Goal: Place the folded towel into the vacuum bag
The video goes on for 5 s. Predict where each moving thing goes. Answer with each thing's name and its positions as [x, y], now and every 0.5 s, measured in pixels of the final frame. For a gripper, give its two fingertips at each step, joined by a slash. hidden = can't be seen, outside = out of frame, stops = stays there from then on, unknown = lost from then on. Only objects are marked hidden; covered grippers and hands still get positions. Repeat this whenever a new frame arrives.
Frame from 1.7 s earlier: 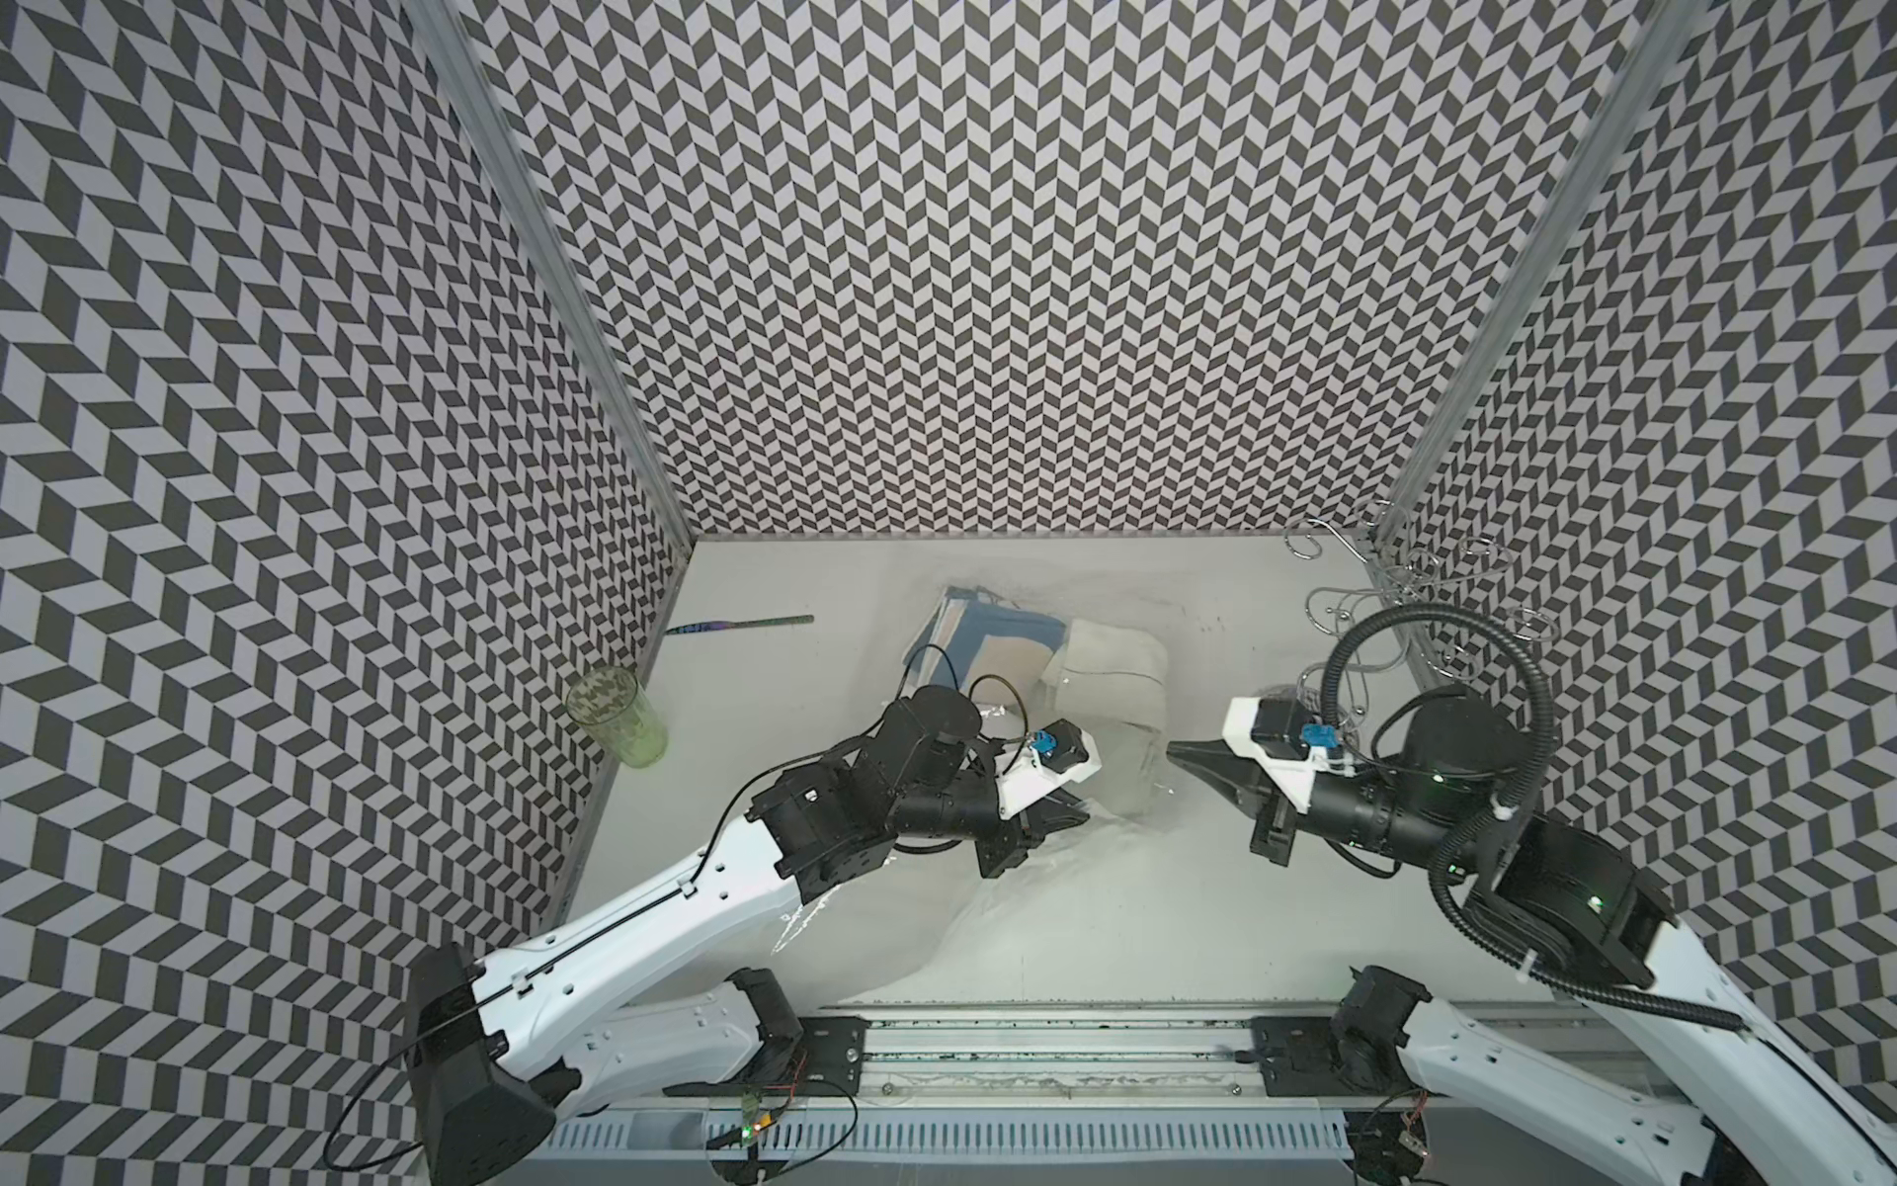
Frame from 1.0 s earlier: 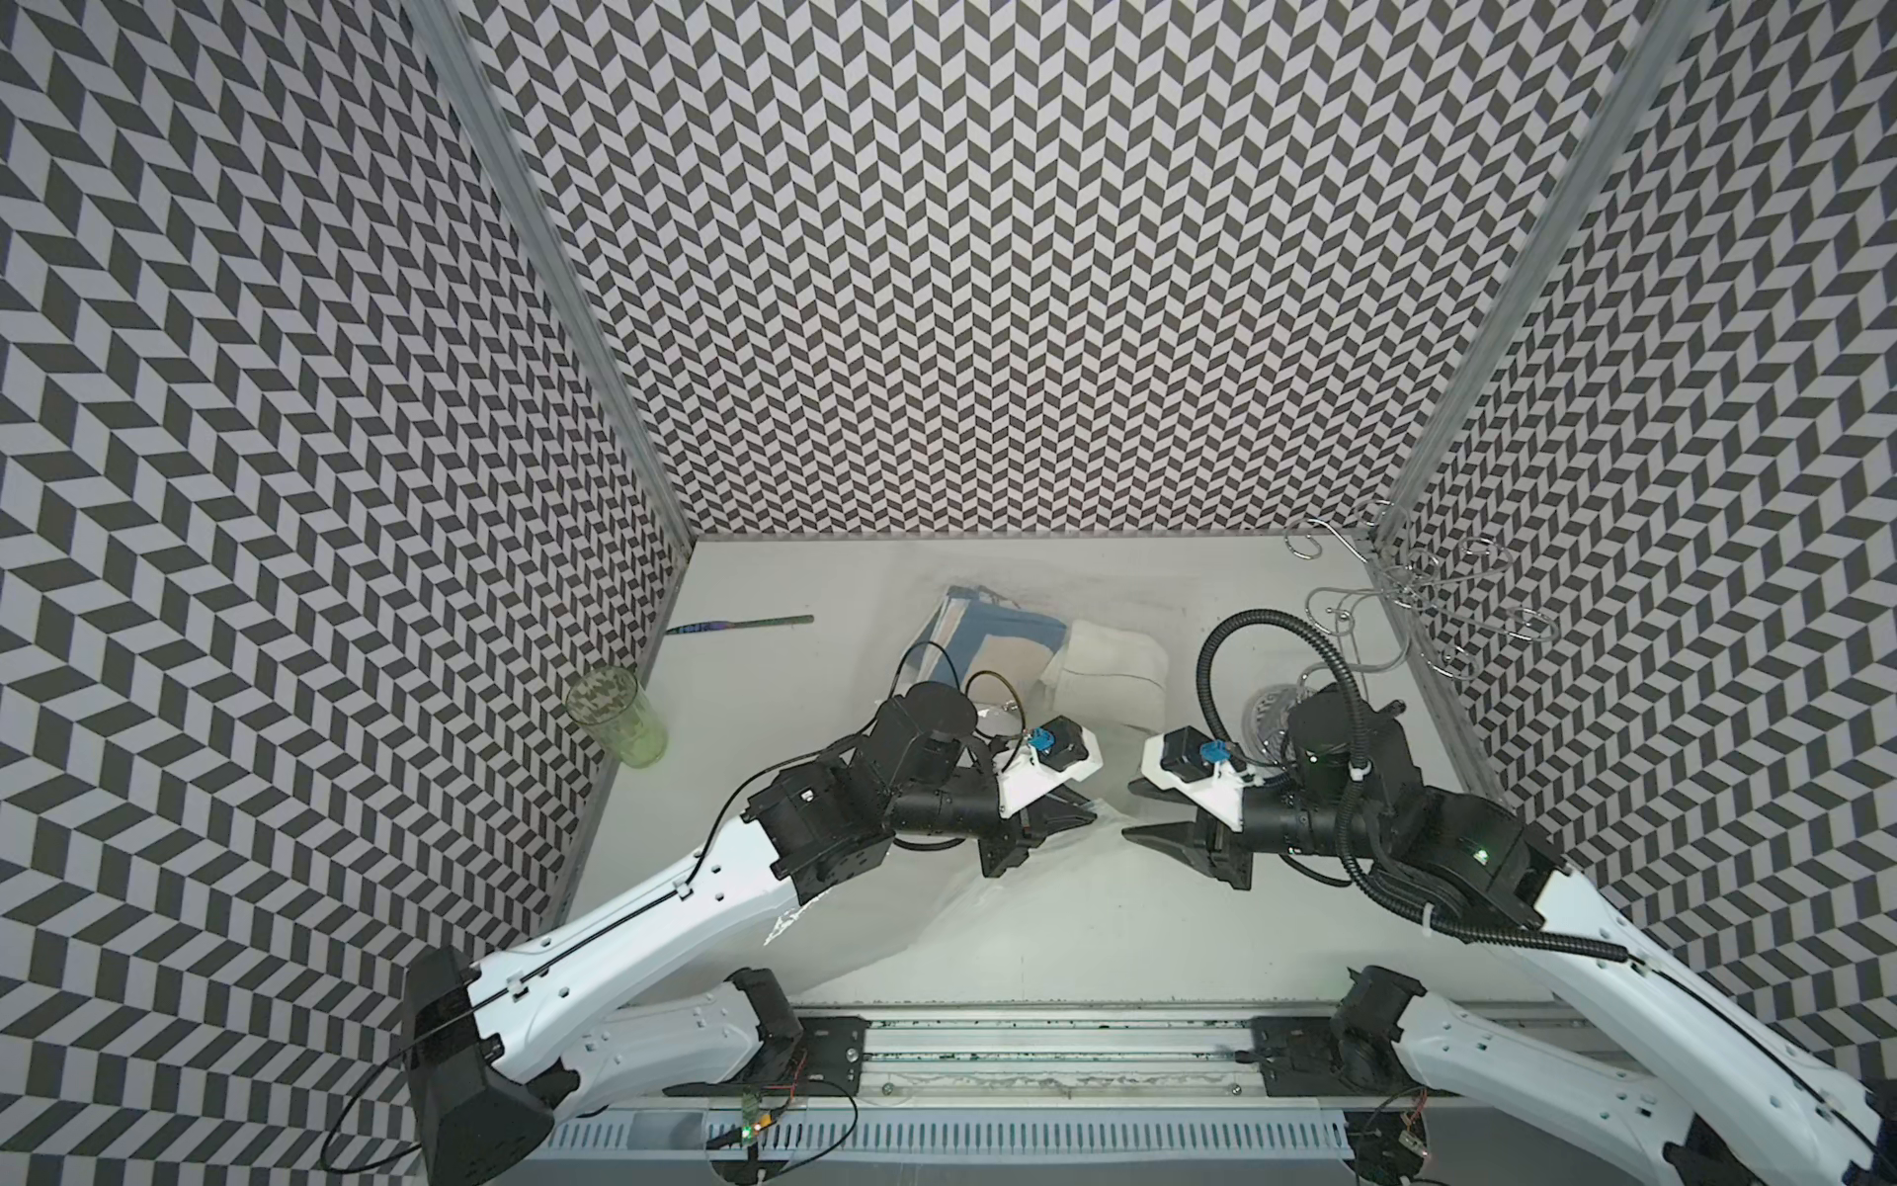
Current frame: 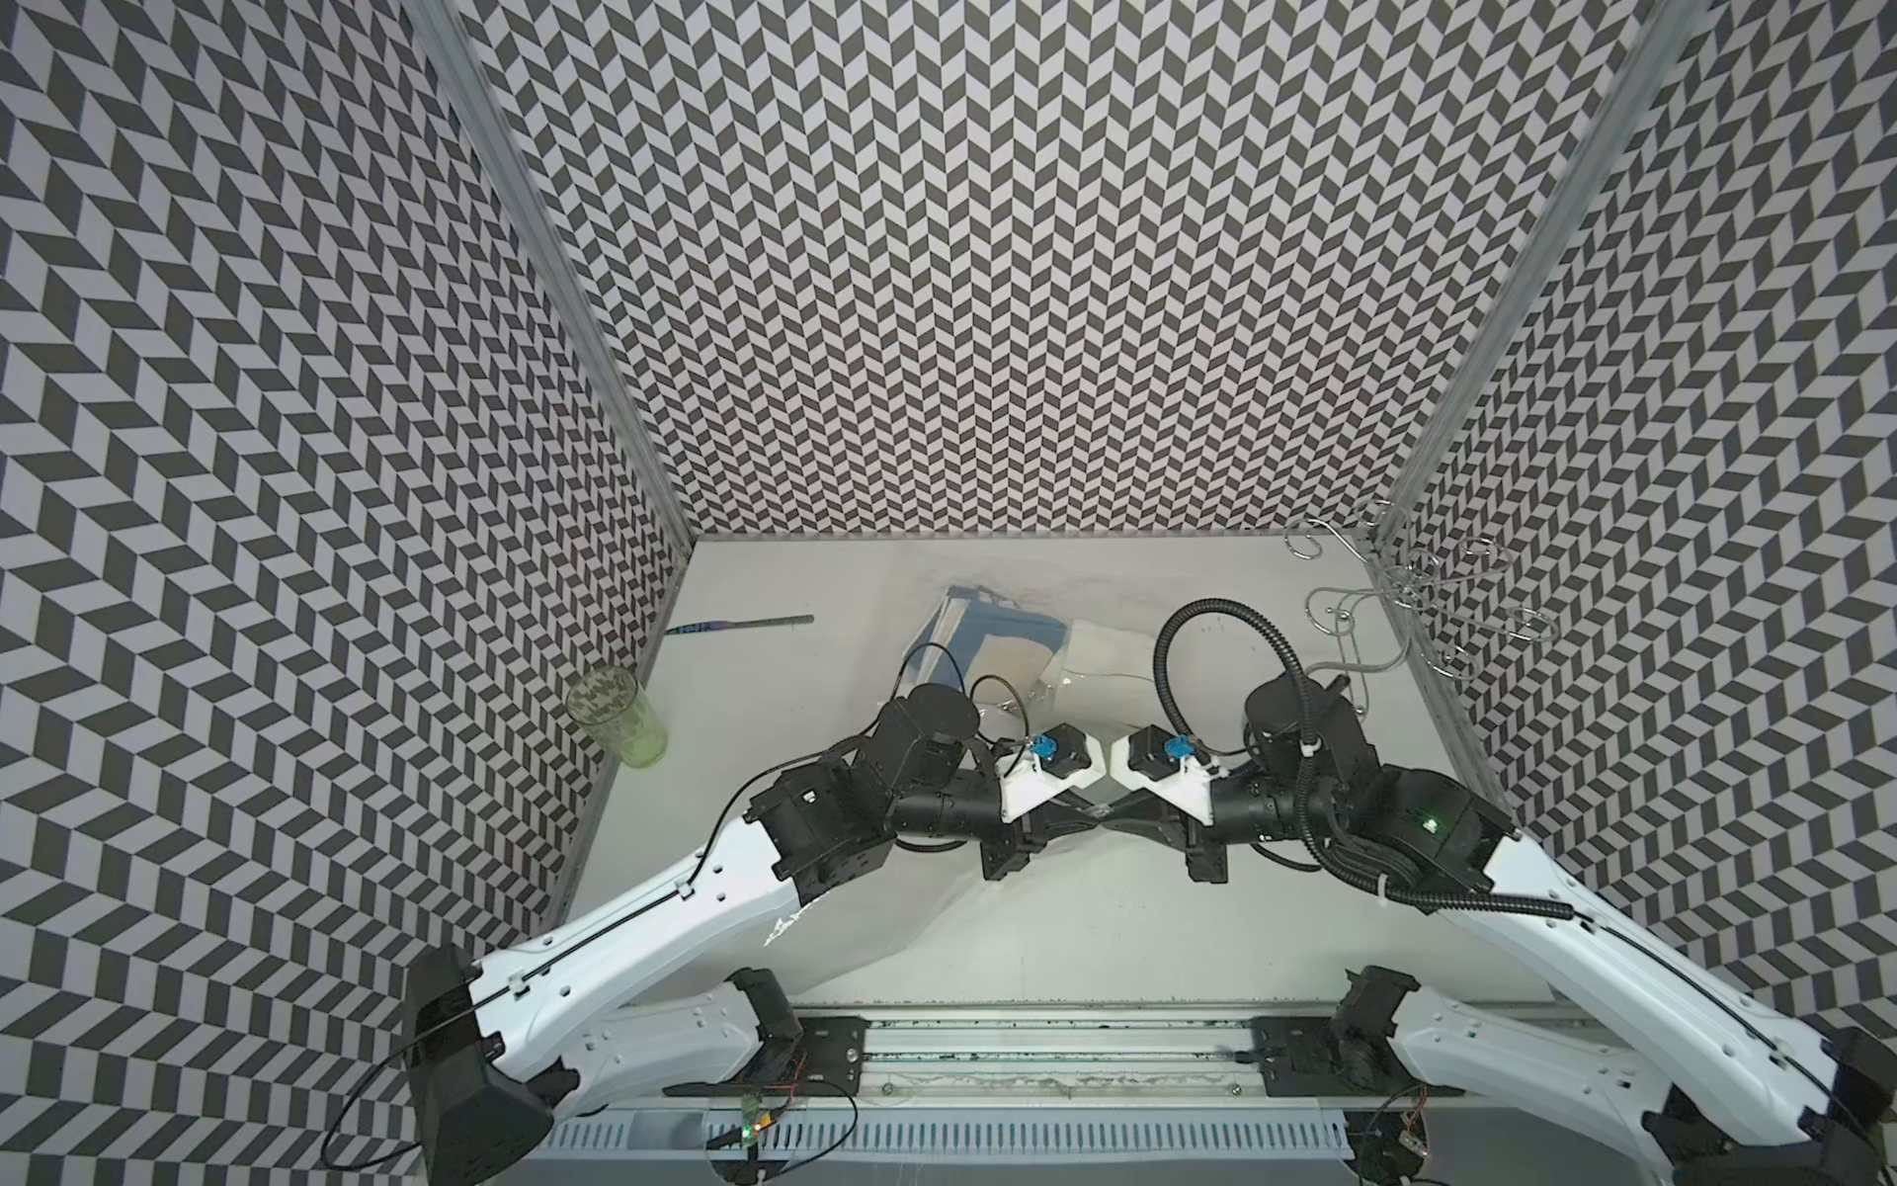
robot's left gripper: [1095, 814]/[1096, 822] [1097, 808]/[1099, 816] [1087, 834]/[1089, 842] [1093, 844]/[1095, 852] [1094, 846]/[1096, 853] [1094, 839]/[1096, 847] [1071, 860]/[1072, 866] [1081, 850]/[1083, 857] [1087, 854]/[1088, 861] [1093, 836]/[1095, 845] [1084, 853]/[1087, 866]
robot's right gripper: [1102, 818]/[1102, 815] [1115, 810]/[1115, 807] [1115, 827]/[1117, 805] [1100, 852]/[1098, 824] [1096, 856]/[1095, 845] [1103, 836]/[1103, 833] [1111, 817]/[1111, 814] [1105, 887]/[1103, 837] [1090, 865]/[1090, 861] [1104, 847]/[1104, 844] [1117, 825]/[1117, 822]

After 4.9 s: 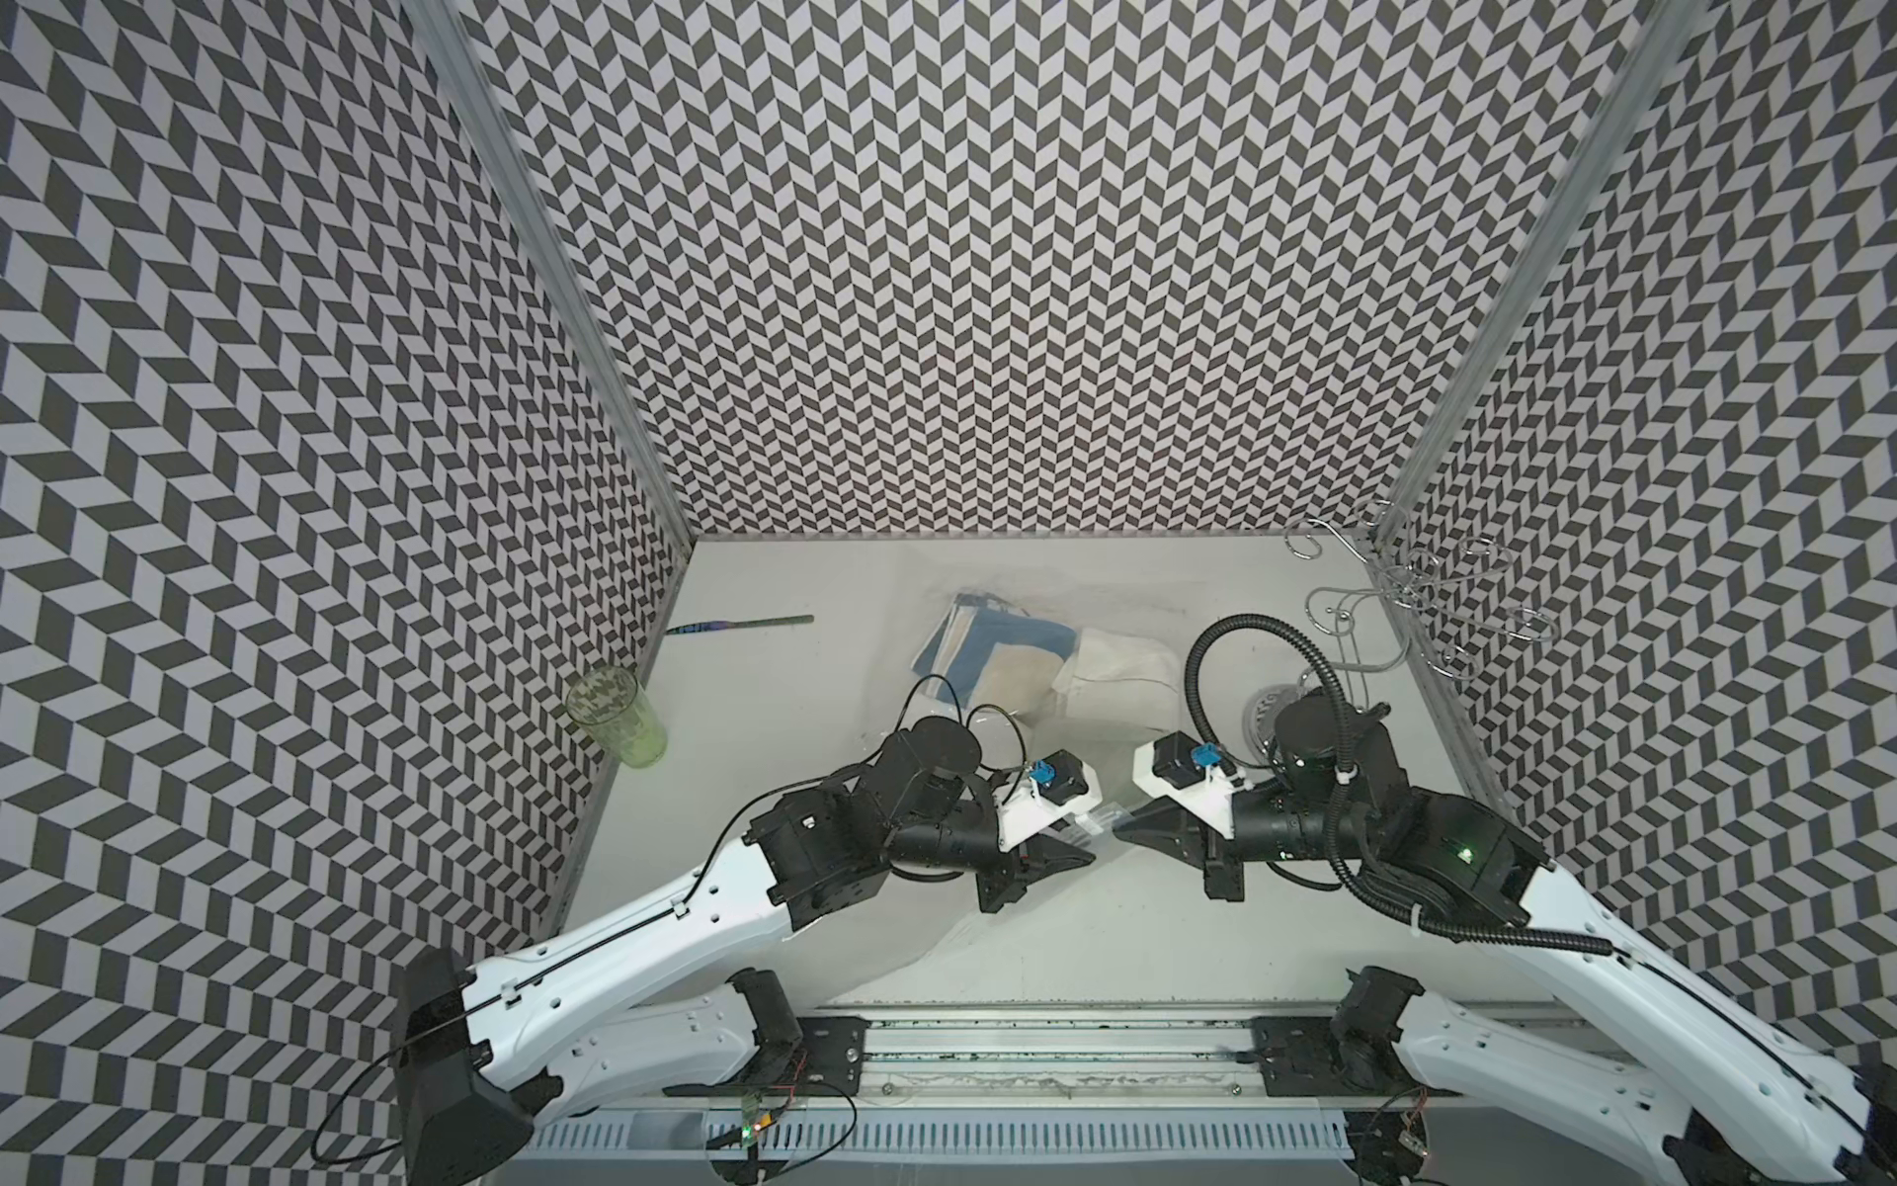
clear plastic vacuum bag: [1005, 756] [1008, 749] [1011, 744] [1011, 744] [1014, 741] [1016, 743] [1023, 750] [1025, 750] [1028, 750] [1042, 750] [1070, 744]
blue and beige folded towel: [996, 652] [1002, 654] [1008, 655] [1009, 655] [1014, 655] [1017, 658] [1029, 667] stops
cream folded towel: [1118, 673] [1121, 675] [1123, 676] [1125, 676] [1129, 676] [1132, 677] [1145, 679] [1148, 679] [1152, 679] [1155, 672] [1159, 658]
pale green folded towel: [1100, 771] [1105, 771] [1109, 771] [1110, 771] [1114, 774] [1117, 775] [1130, 780] [1132, 781] [1134, 782] [1140, 776] [1156, 753]
white folded towel: [960, 753] hidden hidden hidden hidden hidden hidden hidden [993, 771] [998, 771] [1008, 765]
robot's left gripper: [1088, 844]/[1092, 859] [1065, 851]/[1066, 854] [1077, 818]/[1077, 819] [1078, 793]/[1087, 832] [1132, 807]/[1134, 826] [1125, 810]/[1126, 819] [1097, 809]/[1099, 817] [1068, 785]/[1071, 793] stops
robot's right gripper: [1115, 831]/[1116, 828] [1124, 814]/[1124, 811] [1124, 856]/[1123, 829] [1121, 828]/[1121, 825] [1122, 828]/[1122, 825] [1129, 816]/[1129, 813] [1156, 787]/[1156, 785] [1167, 757]/[1168, 755] [1125, 823]/[1126, 798] [1163, 738]/[1164, 736] [1198, 657]/[1199, 655]

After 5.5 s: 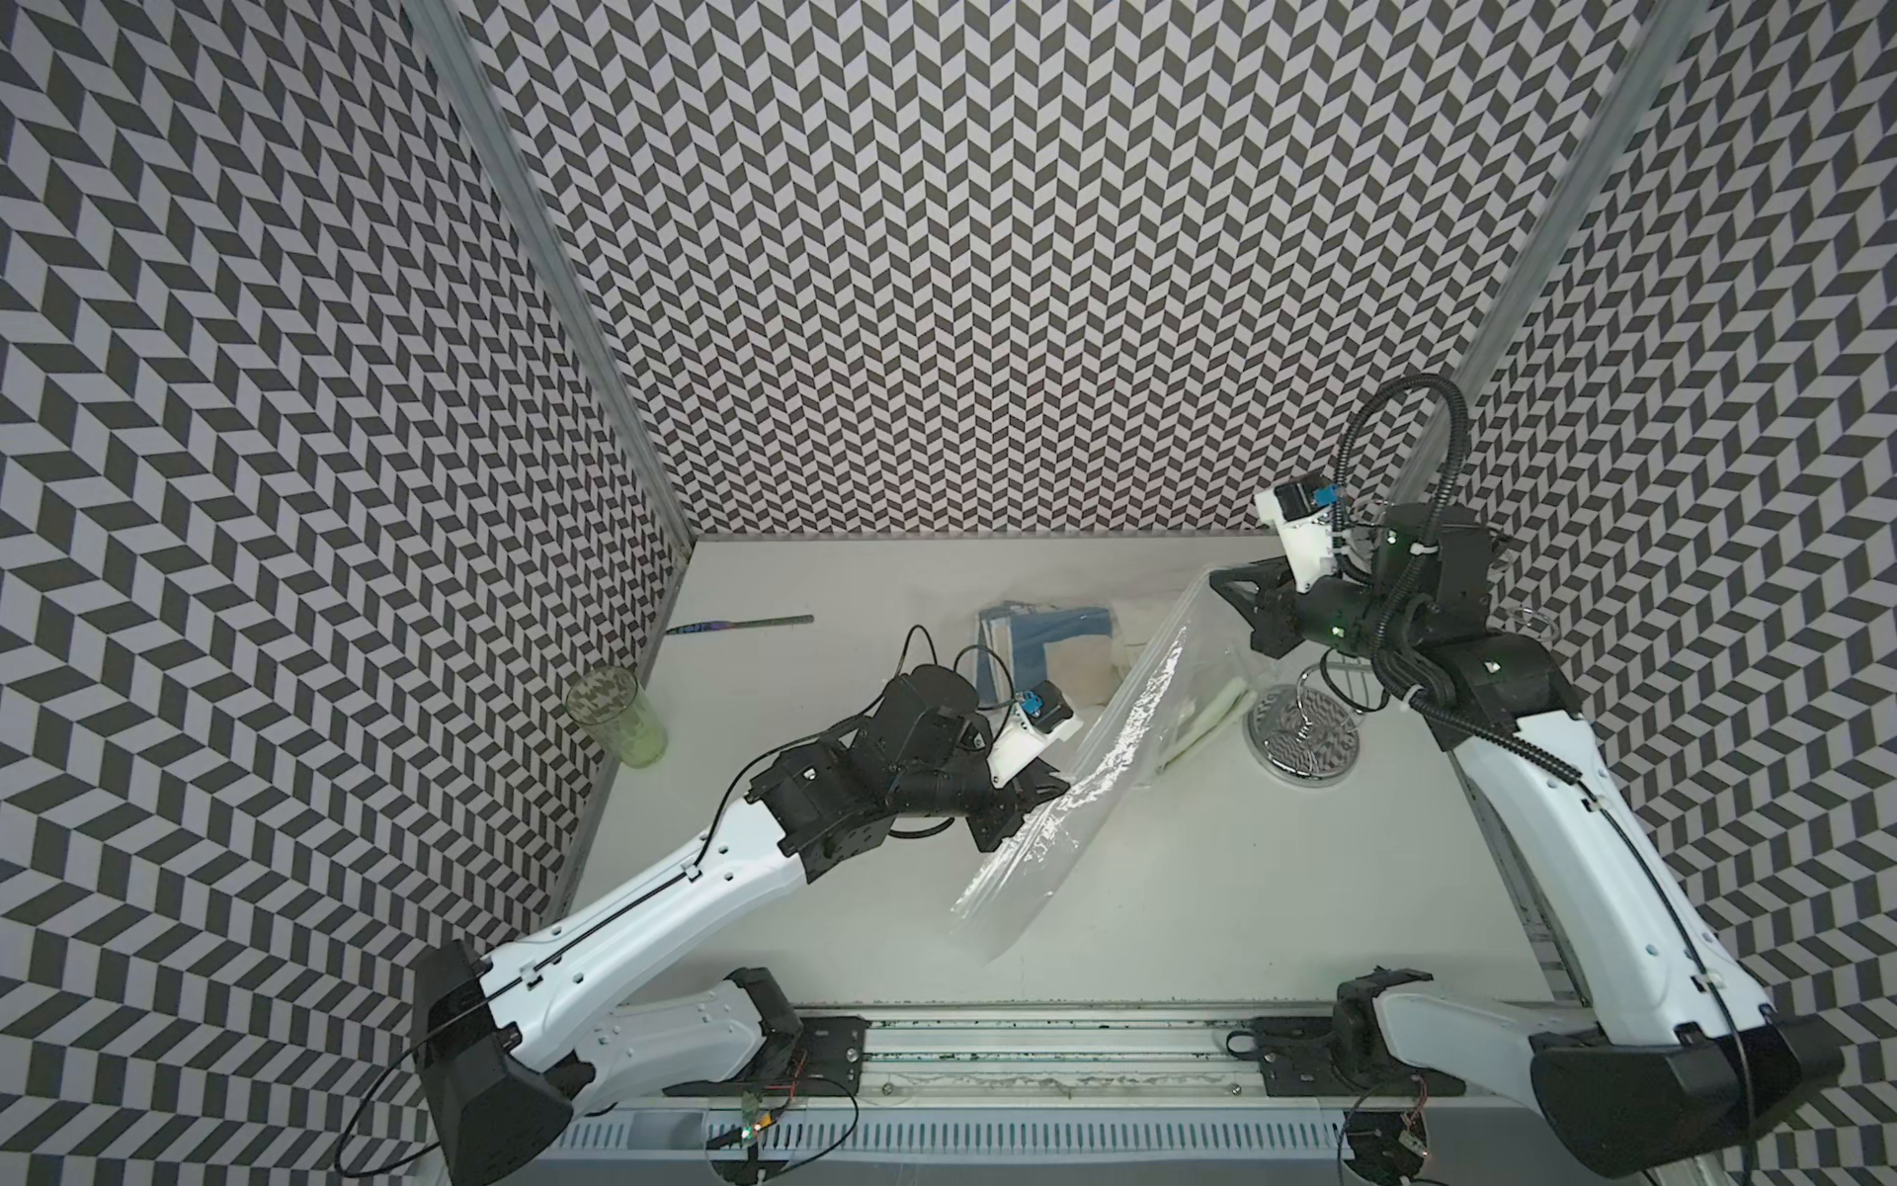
clear plastic vacuum bag: [1088, 726] [1114, 697] [1132, 679] [1109, 680] [1087, 681] [1061, 679] [1052, 720] [1055, 732] [1037, 726] stops
blue and beige folded towel: [1049, 655] [1058, 640] [1076, 632] [1073, 627] [1069, 622] [1070, 608] [1076, 605] [1073, 605] [1046, 599] [1014, 593] [1014, 593]
cream folded towel: [1165, 637] [1165, 614] [1180, 596] [1179, 602] [1177, 607] [1180, 617] [1180, 620] [1177, 620] [1156, 614] [1129, 605] [1129, 605]
pale green folded towel: [1177, 712] [1197, 691] [1221, 670] [1201, 680] [1180, 691] [1153, 706] [1147, 735] [1141, 732] [1120, 723] [1106, 715] [1106, 715]
white folded towel: [1031, 753] [1052, 738] [1076, 726] [1059, 722] [1042, 717] [1023, 709] [1023, 709] [1029, 706] [1008, 697] [975, 691] [972, 694]
robot's left gripper: [1059, 786]/[1063, 793] [1065, 778]/[1069, 784] [1064, 786]/[1068, 792] [1066, 801]/[1069, 807] [1056, 775]/[1072, 803] [1040, 675]/[1058, 685] [1035, 635]/[1054, 643] [1050, 703]/[1063, 705] [984, 704]/[995, 702] [946, 701]/[958, 696] [981, 717]/[995, 714]
robot's right gripper: [1218, 573]/[1220, 572] [1244, 532]/[1246, 531] [1286, 505]/[1288, 505] [1295, 496]/[1297, 496] [1250, 499]/[1252, 499] [1193, 584]/[1195, 583] [1161, 718]/[1174, 708] [1161, 749]/[1168, 743] [1145, 740]/[1154, 734] [1117, 709]/[1140, 695] [1130, 683]/[1189, 647]

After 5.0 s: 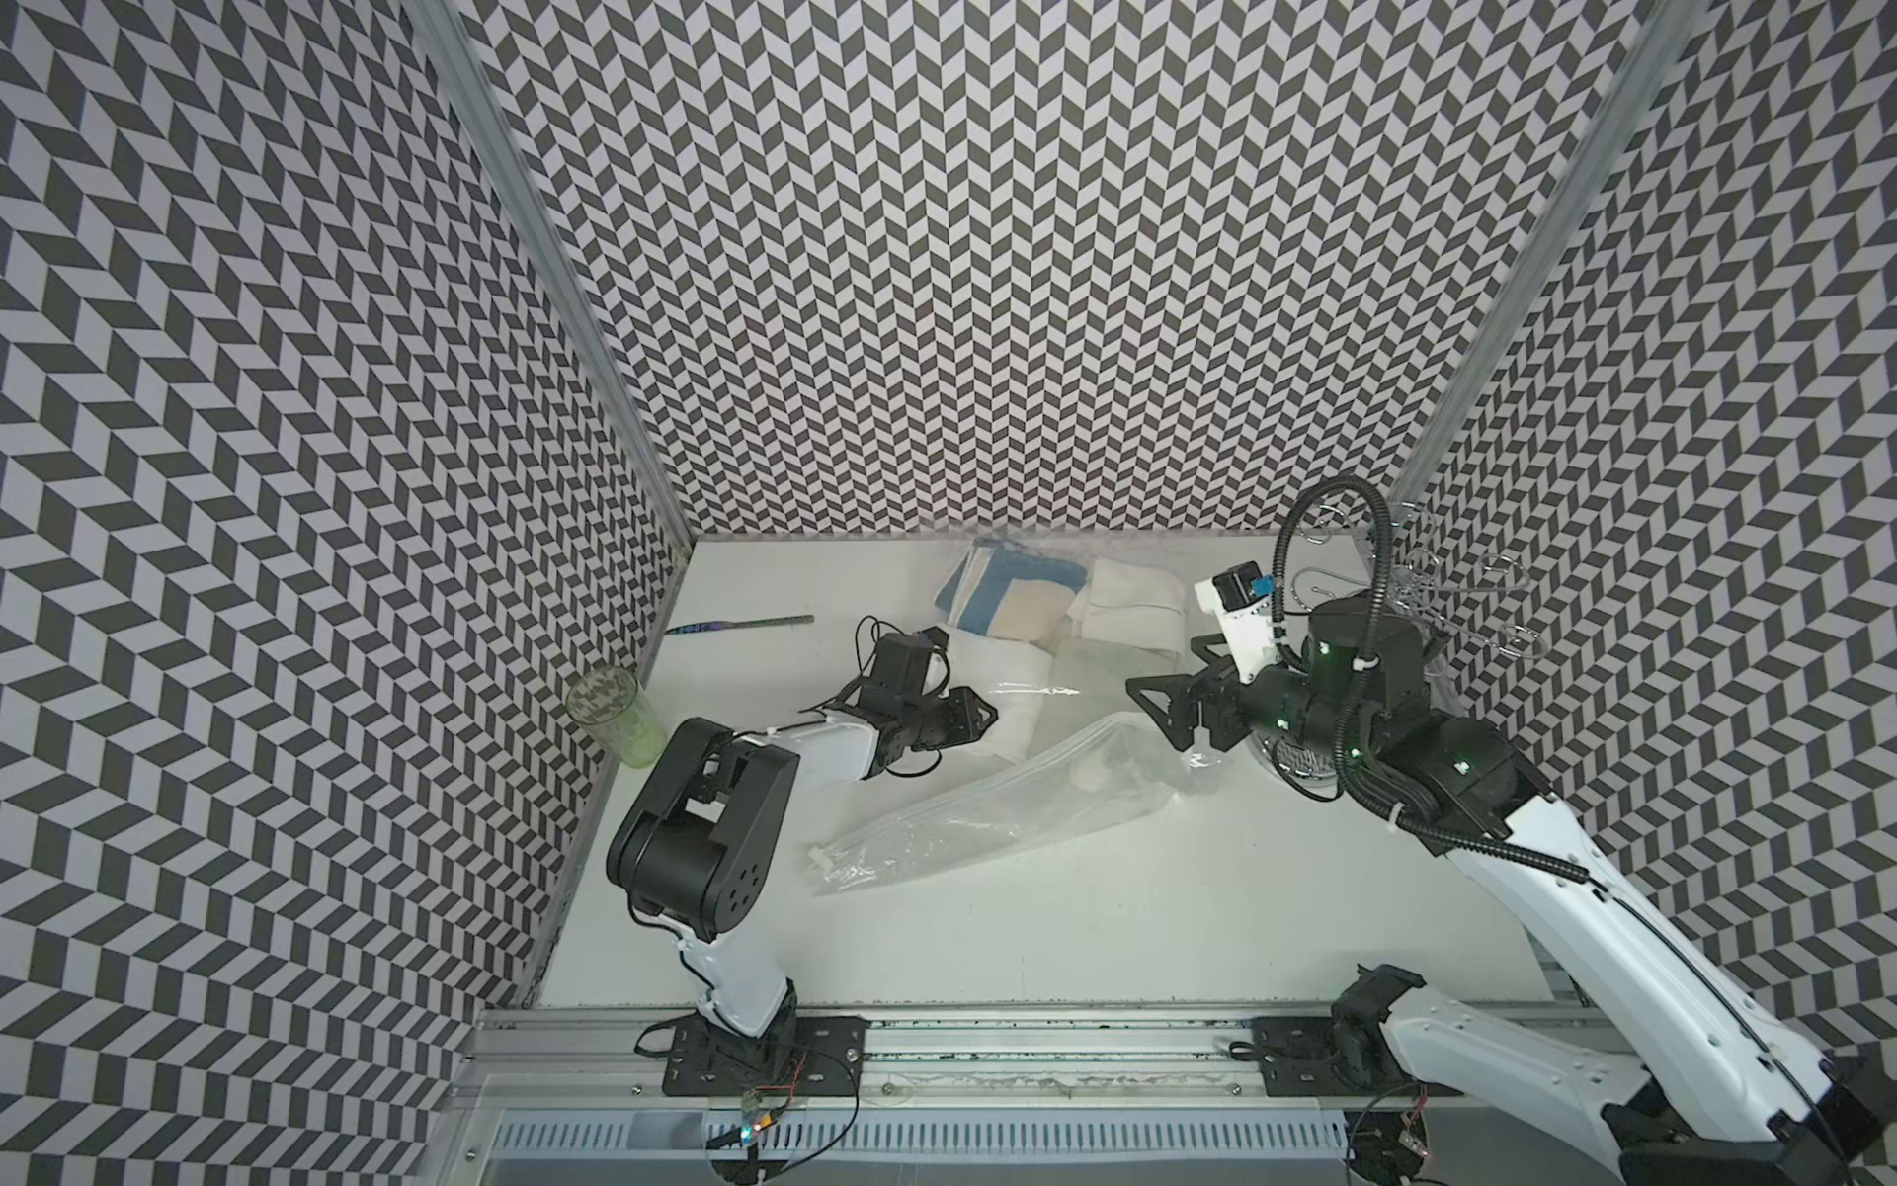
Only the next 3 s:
clear plastic vacuum bag: [1031, 720] [1037, 720] [1046, 765] stops
robot's left gripper: [981, 717]/[995, 714] [1058, 814]/[1073, 817] [888, 667]/[934, 673] [728, 718]/[778, 699] [743, 710]/[817, 698] [740, 687]/[815, 676] [748, 684]/[823, 674]
robot's right gripper: [1130, 683]/[1189, 647] [1106, 697]/[1176, 680] [1176, 666]/[1253, 644] [1212, 696]/[1288, 685] [1222, 682]/[1297, 669] [1232, 698]/[1308, 692] [1249, 669]/[1325, 670]

